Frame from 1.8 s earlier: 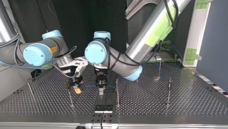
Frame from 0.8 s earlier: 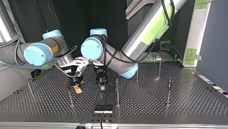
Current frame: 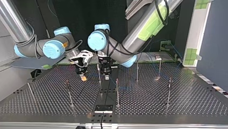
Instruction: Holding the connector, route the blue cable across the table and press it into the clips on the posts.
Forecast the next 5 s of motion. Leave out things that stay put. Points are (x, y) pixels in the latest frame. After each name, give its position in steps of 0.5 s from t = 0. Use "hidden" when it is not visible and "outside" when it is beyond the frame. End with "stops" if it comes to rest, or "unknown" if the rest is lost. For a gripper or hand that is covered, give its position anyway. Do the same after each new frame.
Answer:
small cable connector: (86, 75) (87, 70) (88, 64) (89, 62) (88, 64) (87, 65) (84, 67) (80, 68) (78, 68) (75, 69) (72, 69)
robot's left gripper: (107, 79) (109, 70) (110, 62) (106, 63) (108, 65) (107, 67) (108, 72) (109, 74) (108, 71) (106, 67) (97, 58)
robot's right gripper: (86, 76) (87, 71) (88, 64) (88, 63) (89, 64) (87, 65) (83, 67) (80, 68) (79, 69) (75, 69) (72, 70)

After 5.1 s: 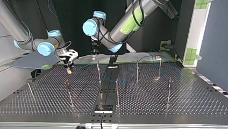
blue cable: (135, 69) (135, 69) (135, 70) (135, 70) (135, 70) (135, 70) (135, 70) (134, 70) (133, 71) (130, 72) (128, 73)
small cable connector: (71, 69) (70, 68) (70, 67) (70, 67) (71, 67) (71, 67) (71, 67) (70, 69) (67, 72) (63, 76) (58, 80)
robot's left gripper: (95, 58) (92, 58) (88, 63) (87, 65) (88, 69) (89, 70) (88, 69) (88, 68) (88, 70) (84, 70) (80, 71)
robot's right gripper: (72, 70) (70, 68) (70, 68) (70, 68) (71, 68) (71, 68) (71, 68) (71, 68) (68, 72) (63, 76) (58, 80)

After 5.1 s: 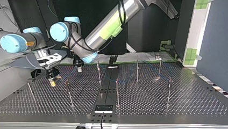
small cable connector: (57, 81) (51, 85) stops
robot's left gripper: (80, 71) (80, 76) (84, 85) (81, 87) (84, 89) (83, 88) (84, 84) (82, 80) (81, 77) (78, 76) (80, 74)
robot's right gripper: (57, 82) (51, 86) (51, 86) (49, 86) (51, 85) stops

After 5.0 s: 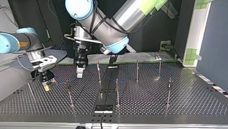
robot's left gripper: (80, 74) (83, 71) (89, 64) (94, 55) (100, 48) (105, 42) (111, 36) (117, 29) (124, 21) stops

